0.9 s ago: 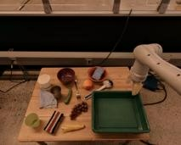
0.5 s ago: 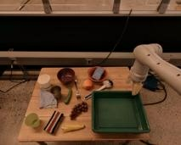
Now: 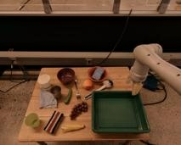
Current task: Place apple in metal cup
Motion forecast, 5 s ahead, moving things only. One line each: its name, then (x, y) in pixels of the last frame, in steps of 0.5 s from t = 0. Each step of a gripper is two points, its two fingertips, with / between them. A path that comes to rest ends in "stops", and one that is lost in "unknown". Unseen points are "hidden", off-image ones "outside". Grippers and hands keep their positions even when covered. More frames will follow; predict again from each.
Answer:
robot's right gripper: (133, 97)/(125, 85) (133, 97)/(125, 85) (133, 97)/(125, 85) (133, 97)/(125, 85) (127, 97)/(119, 85) (108, 94)/(100, 82) (96, 89)/(89, 79) (90, 90)/(82, 81) (88, 90)/(80, 81) (89, 90)/(80, 81) (90, 90)/(81, 82)

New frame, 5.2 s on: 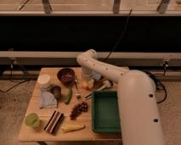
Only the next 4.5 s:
red-orange apple: (88, 84) (88, 85) (88, 86) (84, 86) (76, 87) (67, 88) (59, 88) (55, 89) stops
robot's right gripper: (90, 90)/(81, 83) (91, 91)/(83, 84) (90, 90)/(86, 85) (87, 91)/(86, 90) (79, 90)/(79, 90) (67, 91)/(67, 91) (61, 91)/(60, 91) (57, 92)/(55, 90) (60, 95)/(48, 88) (62, 94)/(47, 85)

